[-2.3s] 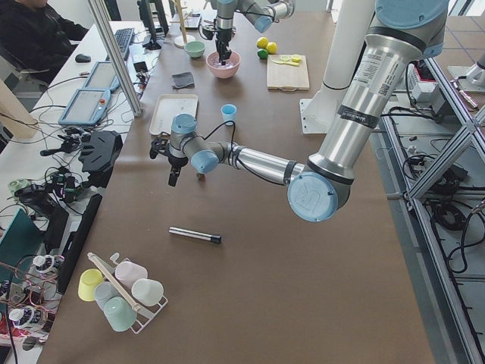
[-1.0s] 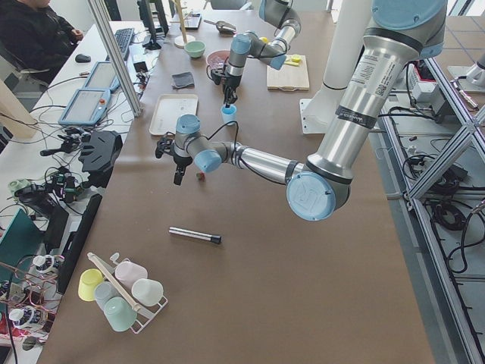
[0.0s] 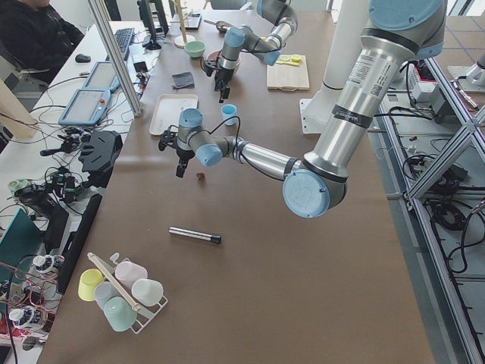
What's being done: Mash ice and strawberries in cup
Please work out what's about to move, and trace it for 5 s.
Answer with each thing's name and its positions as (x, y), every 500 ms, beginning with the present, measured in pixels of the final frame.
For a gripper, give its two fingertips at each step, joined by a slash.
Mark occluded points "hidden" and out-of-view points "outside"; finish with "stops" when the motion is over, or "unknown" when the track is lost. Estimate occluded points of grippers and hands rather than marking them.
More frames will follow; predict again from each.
red strawberry: (201, 176) (201, 176) (201, 176) (201, 176) (201, 176) (201, 172) (201, 135) hidden hidden hidden hidden
robot's left gripper: (180, 177)/(186, 161) (192, 174)/(199, 159) (198, 182)/(204, 167) (197, 184)/(202, 171) (196, 182)/(199, 175) (196, 176)/(198, 171) (193, 142)/(195, 137) (212, 113)/(213, 108) (224, 106)/(225, 101) (226, 108)/(227, 104) (227, 110)/(229, 98)
robot's right gripper: (220, 104)/(216, 94) (204, 60)/(199, 51) (209, 15)/(201, 9) (221, 4)/outside (224, 3)/outside (223, 2)/outside (225, 3)/outside (230, 4)/(221, 0) (236, 5)/(228, 1) (239, 1)/outside outside

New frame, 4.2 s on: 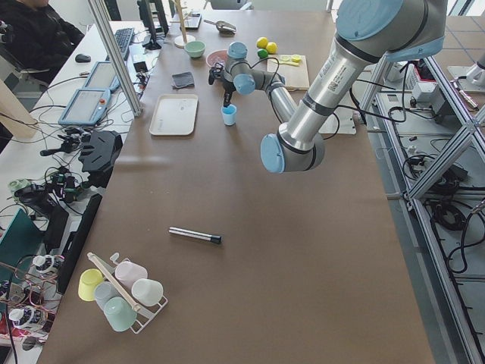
steel muddler with black tip: (196, 235) (196, 235) (196, 235) (196, 235) (196, 235) (196, 235) (196, 235) (196, 235) (194, 230) (183, 190) (173, 150)
robot's left gripper: (225, 107)/(226, 102) (227, 109)/(228, 103) (222, 118)/(224, 104) (192, 163)/(198, 148) (178, 219)/(187, 201) (177, 240)/(186, 221) (181, 244)/(190, 225) (186, 244)/(195, 227) (190, 243)/(195, 233) (182, 218)/(185, 213) (158, 160)/(160, 155)

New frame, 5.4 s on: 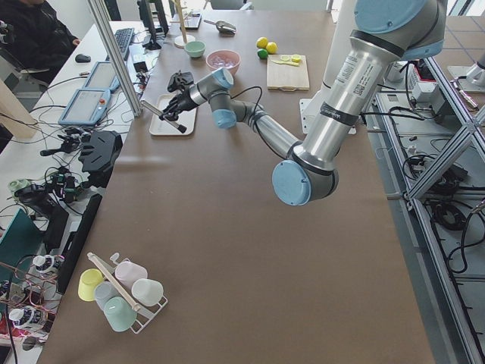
steel muddler with black tip: (164, 116) (190, 99) (209, 88) (218, 87) (222, 88) (223, 91) (221, 94) (218, 94) (220, 88) (219, 92) (218, 92)
robot's left gripper: (160, 119)/(162, 115) (189, 95)/(190, 92) (207, 90)/(208, 87) (215, 89)/(216, 86) (220, 90)/(221, 87) (220, 94)/(221, 91) (217, 93)/(218, 90) (215, 98)/(216, 95) (216, 89)/(217, 86) (215, 92)/(216, 89) (216, 99)/(217, 96)

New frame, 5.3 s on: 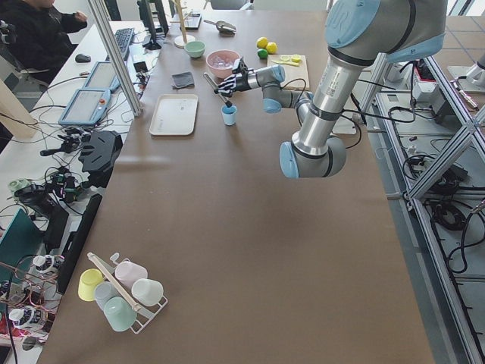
steel muddler with black tip: (217, 89) (199, 116) (180, 142) (184, 170) (192, 200) (199, 225) stops
robot's left gripper: (214, 93)/(216, 89) (196, 85)/(197, 81) (175, 135)/(177, 131) (185, 198)/(186, 192) (192, 225)/(194, 219) (195, 226)/(201, 208) (193, 243)/(196, 218) (212, 268)/(213, 239) (207, 230)/(208, 201) (206, 222)/(210, 196) (204, 235)/(211, 209)

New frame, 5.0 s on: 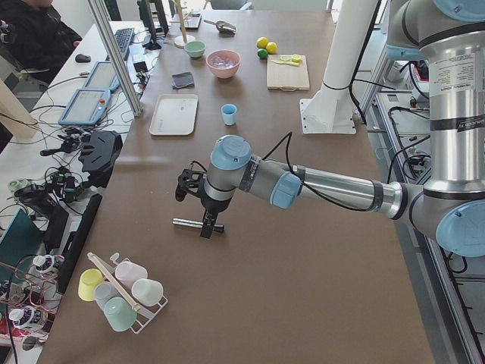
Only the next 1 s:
robot's right gripper: (248, 1)/outside outside outside

